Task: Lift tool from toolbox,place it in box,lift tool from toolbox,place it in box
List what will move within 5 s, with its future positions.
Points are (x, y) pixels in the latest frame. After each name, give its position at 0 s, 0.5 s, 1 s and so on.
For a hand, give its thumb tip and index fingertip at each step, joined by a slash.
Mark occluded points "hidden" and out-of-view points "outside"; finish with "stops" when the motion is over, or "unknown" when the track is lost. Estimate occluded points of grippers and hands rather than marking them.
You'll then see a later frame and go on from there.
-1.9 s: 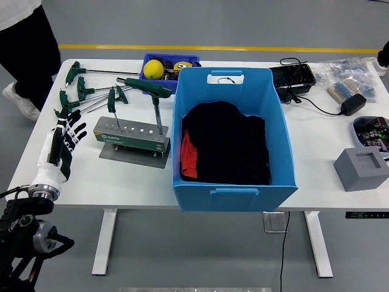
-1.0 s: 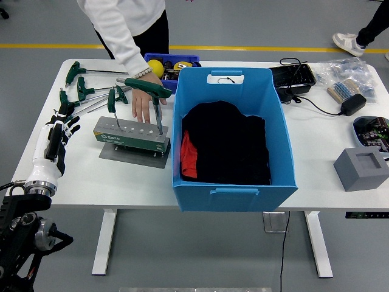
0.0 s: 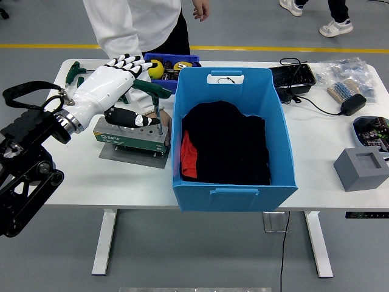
large green T-handle hex key: (152, 103) (152, 103) (152, 103) (152, 103) (152, 103) (153, 103) (155, 99) (156, 90) (159, 73) (197, 49) (226, 101)
white and black robot hand: (159, 121)/(156, 64) (168, 120)/(173, 68) (165, 119)/(162, 75) (157, 114)/(150, 80) (165, 116)/(154, 85) (168, 113)/(154, 84) (176, 103)/(157, 78) (177, 89)/(158, 65) (173, 67)/(159, 43) (208, 43)/(199, 13) (235, 96)/(231, 69)
human hand on the right: (194, 14)/(196, 19) (234, 58)/(243, 61) (232, 67)/(253, 69) stops

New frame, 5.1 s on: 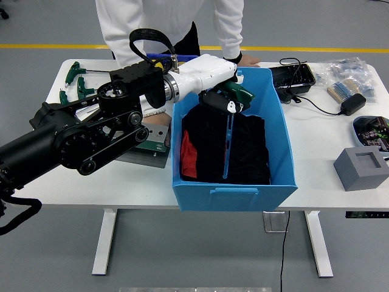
large green T-handle hex key: (230, 116) (229, 145) (235, 144) stops
white and black robot hand: (239, 110)/(236, 84) (241, 147)/(234, 120) (269, 120)/(270, 84) (262, 94)/(268, 46) (189, 102)/(184, 67) (146, 137)/(141, 109) (138, 138)/(131, 113) (133, 138)/(123, 116) (129, 138)/(117, 117) (127, 139)/(114, 117) (128, 135)/(115, 114)
human hand on the left: (171, 132)/(167, 145) (171, 132)/(167, 145) (171, 132)/(167, 145) (171, 132)/(167, 145) (157, 122)/(146, 125) (145, 121)/(138, 127) stops

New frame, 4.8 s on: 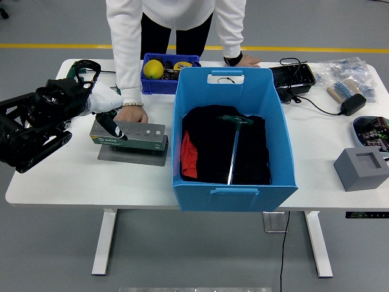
small green T-handle hex key: (109, 116) (115, 108) (124, 85) (147, 71) (210, 94) (225, 131) (218, 161) (213, 167) stops
white and black robot hand: (127, 139)/(114, 117) (128, 128)/(116, 108) (140, 100)/(124, 81) (164, 81)/(144, 62) (227, 104)/(207, 84) (237, 142)/(230, 118) (224, 153)/(229, 117) (223, 95)/(221, 49) (165, 58)/(167, 46) (82, 59)/(97, 59) (62, 82)/(82, 83)
human hand on the left: (146, 123)/(139, 128) (147, 123)/(139, 128) (147, 123)/(139, 128) (147, 123)/(139, 128) (146, 123)/(139, 128) (146, 123)/(139, 128) (146, 123)/(139, 128) (146, 123)/(137, 128) (85, 50)/(78, 55) outside outside
human hand on the right: (232, 67)/(253, 69) (232, 67)/(253, 69) (232, 67)/(253, 69) (232, 67)/(253, 69) (232, 67)/(253, 69) (232, 67)/(253, 69) (232, 67)/(253, 69) (232, 67)/(253, 69) (236, 62)/(252, 63) (161, 24)/(168, 28) outside

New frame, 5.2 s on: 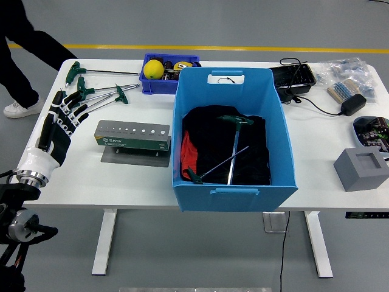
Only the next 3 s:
white and black robot hand: (60, 92)/(81, 93) (52, 86)/(72, 88) (53, 85)/(72, 86) (50, 82)/(70, 84) (48, 82)/(67, 83) (52, 85)/(70, 86) (53, 87)/(71, 88)

